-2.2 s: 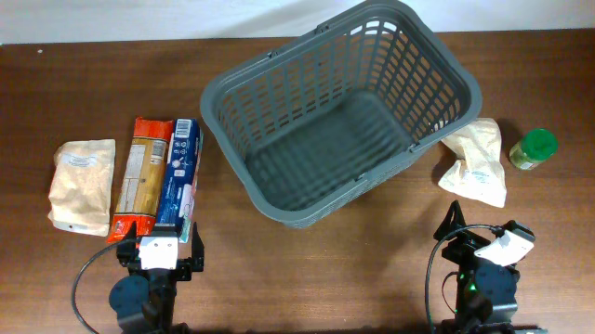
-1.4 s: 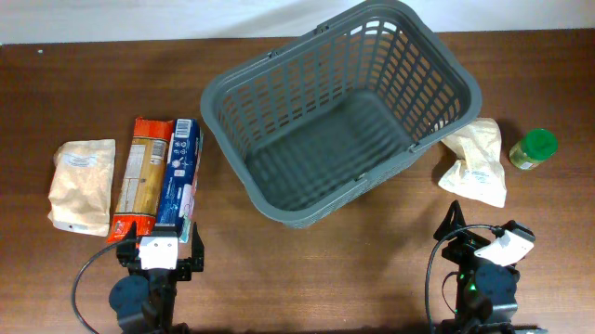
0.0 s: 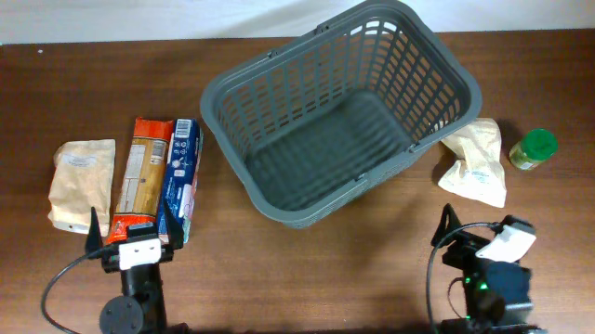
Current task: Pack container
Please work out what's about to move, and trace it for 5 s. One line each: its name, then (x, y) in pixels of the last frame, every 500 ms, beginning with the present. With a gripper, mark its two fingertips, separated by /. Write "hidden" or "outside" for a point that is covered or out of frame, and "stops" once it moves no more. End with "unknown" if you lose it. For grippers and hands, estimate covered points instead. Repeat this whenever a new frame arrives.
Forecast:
grey plastic basket: (340, 115) (340, 115) (340, 115) (340, 115) (340, 115) (340, 115) (339, 114) (336, 110) (333, 103) (338, 94) (345, 89)
robot's left gripper: (102, 208)/(162, 200) (77, 168)/(143, 162) (71, 118)/(142, 122) (152, 122)/(156, 123) (259, 177)/(259, 177) (308, 224)/(308, 224) (317, 221)/(317, 221) (314, 219)/(314, 219) (298, 203)/(298, 203) (284, 179)/(284, 179) (272, 167)/(272, 167)
robot's right gripper: (450, 208)/(496, 223) (477, 129)/(540, 143) (490, 74)/(565, 81) (490, 93)/(504, 94) (465, 89)/(465, 89) (447, 86)/(447, 86) (438, 86)/(438, 86) (441, 106)/(441, 106) (443, 114)/(443, 114) (444, 121)/(444, 121) (440, 111)/(440, 111)

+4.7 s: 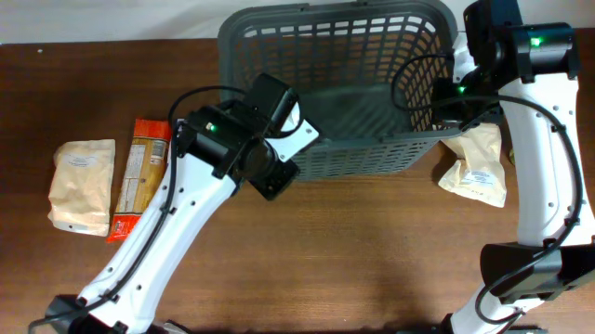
grey plastic basket: (341, 91) (347, 88) (347, 88) (344, 88) (332, 88) (323, 88) (313, 88) (308, 88) stops
blue tissue multipack: hidden (179, 180) (179, 180) (179, 180) (179, 180) (179, 180) (179, 180) (179, 180) (179, 181) (179, 182) (151, 139)
robot's left gripper: (279, 171)/(279, 171) (263, 169)/(263, 169) (205, 150)/(205, 150) (195, 146)/(195, 146) (193, 150)/(193, 150) (159, 145)/(172, 150) (103, 151)/(142, 148) (150, 166)/(176, 163) (169, 151)/(196, 157) (185, 168)/(188, 168) (151, 114)/(156, 115)
robot's right gripper: (442, 122)/(442, 122) (441, 93)/(441, 93) (513, 55)/(513, 55) (483, 62)/(483, 62) (442, 64)/(442, 64) (453, 65)/(453, 65) (583, 50)/outside outside stops

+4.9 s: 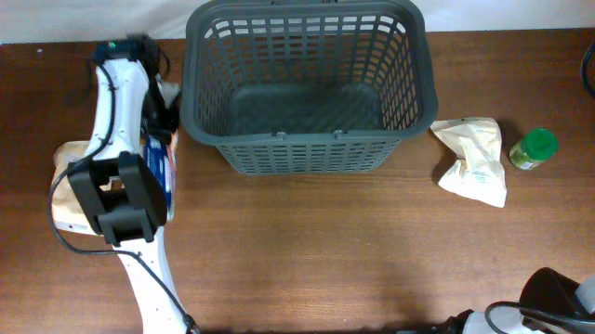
blue tissue multipack: (161, 160) (110, 58) hidden hidden (294, 94) stops
orange spaghetti packet: hidden (142, 183) (142, 183) (142, 183) (142, 183) (142, 183) (142, 183) (142, 183) (141, 182) (139, 128) hidden
robot's left gripper: (162, 141)/(166, 141) outside (279, 4)/(280, 12) (303, 60)/(303, 66) (302, 47)/(312, 91) (157, 5)/(221, 39) (76, 134)/(130, 130) (123, 190)/(164, 190) (141, 191)/(151, 192) (142, 138)/(145, 138) outside/(159, 2)

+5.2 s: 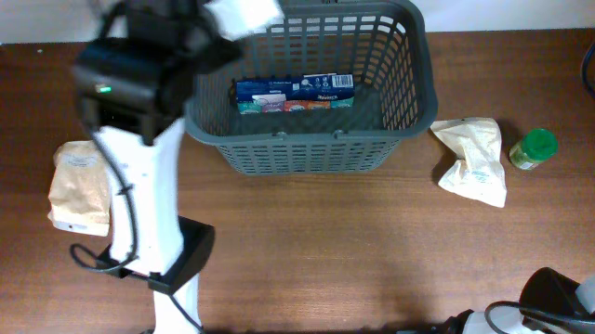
orange spaghetti packet: hidden (314, 63) (312, 110) (310, 123) stops
robot's left gripper: (230, 1)/(232, 5) (303, 75)/(303, 78) (294, 98)/(300, 125) (235, 37)/(265, 82) (14, 79)/(82, 87) (36, 187)/(80, 175) (53, 177)/(96, 169) (62, 192)/(102, 179) (60, 201)/(101, 185) (64, 204)/(94, 191) (84, 199)/(84, 199)

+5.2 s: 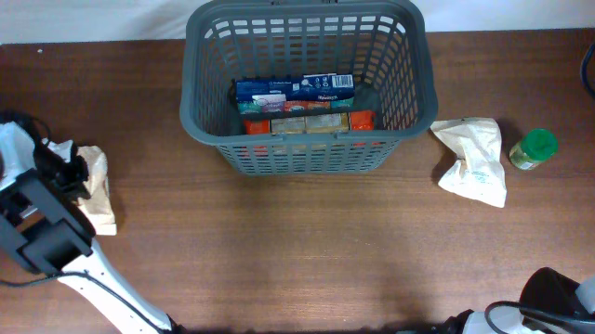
beige grain pouch: (85, 190) (102, 179) (107, 178) (107, 178) (107, 178) (109, 177) (99, 152) (86, 39) (286, 9) (335, 79) (337, 138)
robot's left gripper: (93, 197)/(93, 197) (62, 116)/(62, 116) (46, 127)/(90, 117) (84, 169)/(124, 156) (89, 180)/(127, 168) (115, 178)/(115, 178) (101, 151)/(101, 151) (88, 17)/(88, 17) (250, 6)/(250, 6) (328, 83)/(328, 83) (335, 92)/(347, 134)

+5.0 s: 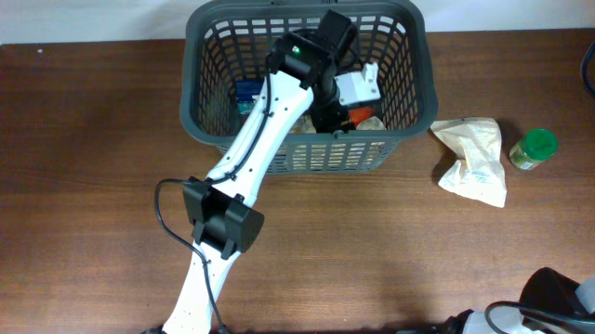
green-lidded jar: (533, 149) (533, 149) (533, 149) (533, 149) (533, 149) (533, 149) (533, 149) (532, 150) (532, 153) (534, 146) (539, 125)
robot's left gripper: (335, 92)/(347, 134) (213, 19)/(261, 54) (67, 81)/(127, 78) (56, 88)/(116, 82) stops
robot's right gripper: outside outside outside (540, 116)/(578, 146) (533, 120)/(569, 150) (516, 138)/(549, 167) (518, 139)/(546, 163) (519, 140)/(546, 163) (525, 145)/(541, 159) (522, 152)/(537, 166) (551, 89)/(567, 105)

